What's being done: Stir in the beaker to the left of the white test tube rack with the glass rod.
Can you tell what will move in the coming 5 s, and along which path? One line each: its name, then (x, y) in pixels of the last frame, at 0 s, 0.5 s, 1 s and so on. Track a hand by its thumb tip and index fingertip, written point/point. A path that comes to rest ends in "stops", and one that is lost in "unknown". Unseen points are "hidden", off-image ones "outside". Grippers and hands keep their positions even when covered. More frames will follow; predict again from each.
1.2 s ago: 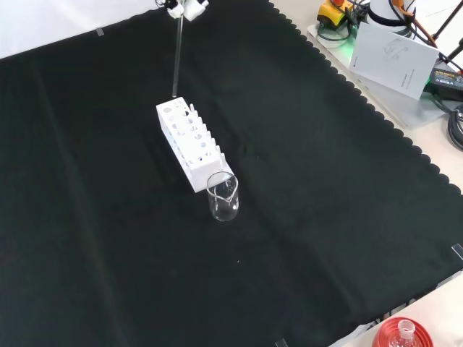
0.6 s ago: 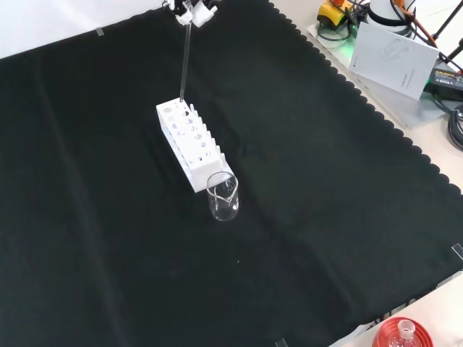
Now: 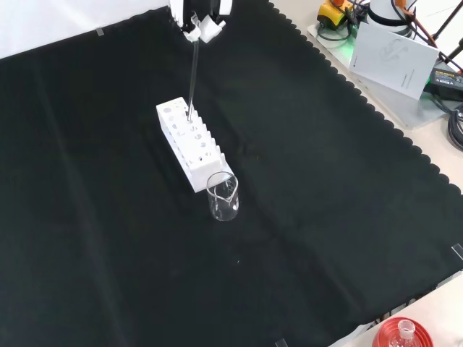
glass rod: (194, 69) (200, 81) (206, 93) (219, 111) (225, 124) (227, 136) (227, 147) (227, 158) (227, 169) (224, 168) (219, 161)
five-fingered robot hand: (203, 37)/(194, 36) (210, 50)/(200, 50) (216, 63)/(207, 63) (229, 78)/(220, 79) (236, 91)/(228, 93) (236, 104)/(228, 107) (234, 117)/(227, 121) (233, 129)/(227, 134) (232, 141)/(226, 146) (228, 140)/(222, 145) (223, 131)/(216, 136)

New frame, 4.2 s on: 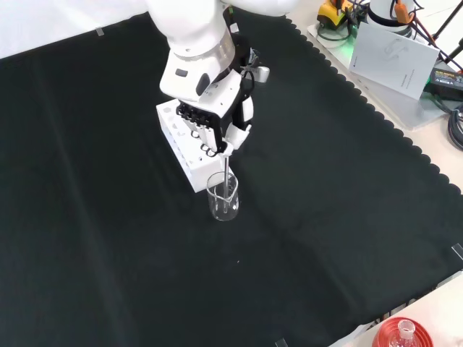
glass rod: (226, 173) (222, 165) (218, 158) (218, 158) (226, 169) (223, 176) (214, 171) (219, 160) (230, 162) (231, 170) (217, 169)
five-fingered robot hand: (231, 145)/(226, 151) (226, 136)/(220, 142) (221, 127)/(214, 132) (221, 127)/(214, 132) (230, 141)/(224, 147) (228, 149)/(222, 155) (217, 141)/(210, 147) (223, 131)/(217, 136) (236, 133)/(230, 139) (236, 142)/(229, 148) (222, 138)/(215, 143)

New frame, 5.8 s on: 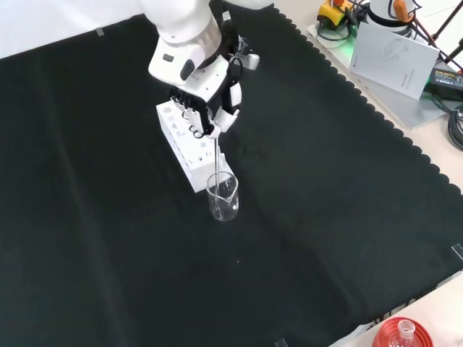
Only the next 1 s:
glass rod: (216, 159) (223, 156) (226, 155)
five-fingered robot hand: (221, 128)/(214, 134) (228, 127)/(221, 132) (232, 126)/(226, 131)

